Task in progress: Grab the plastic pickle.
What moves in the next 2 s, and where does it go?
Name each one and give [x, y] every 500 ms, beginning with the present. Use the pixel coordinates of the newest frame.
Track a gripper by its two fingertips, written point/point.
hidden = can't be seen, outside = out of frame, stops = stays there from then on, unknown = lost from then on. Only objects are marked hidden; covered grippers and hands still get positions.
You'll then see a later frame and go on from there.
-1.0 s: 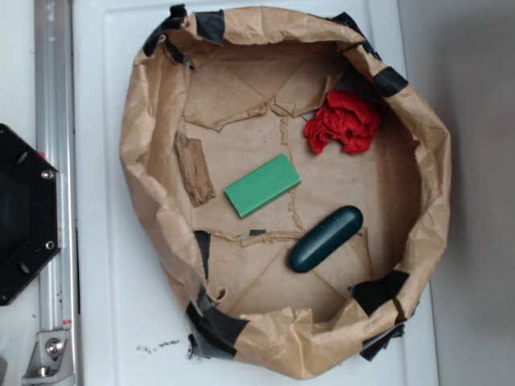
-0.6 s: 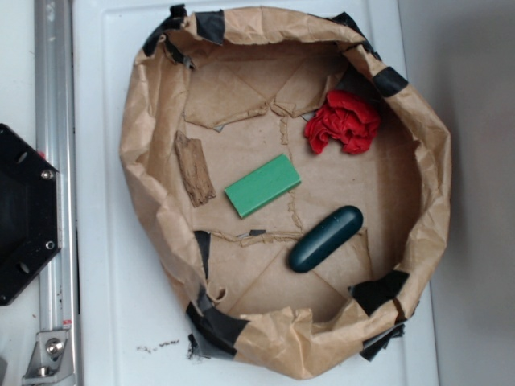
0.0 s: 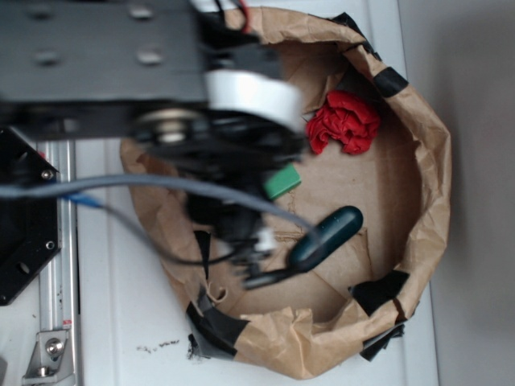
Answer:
dark green plastic pickle: [326, 239] [326, 239] [325, 240] [355, 248] hidden
black robot gripper: [192, 149]/[203, 211] [295, 158]/[317, 218] [314, 216]/[326, 273] [335, 237]/[347, 271] [304, 175]/[304, 205]

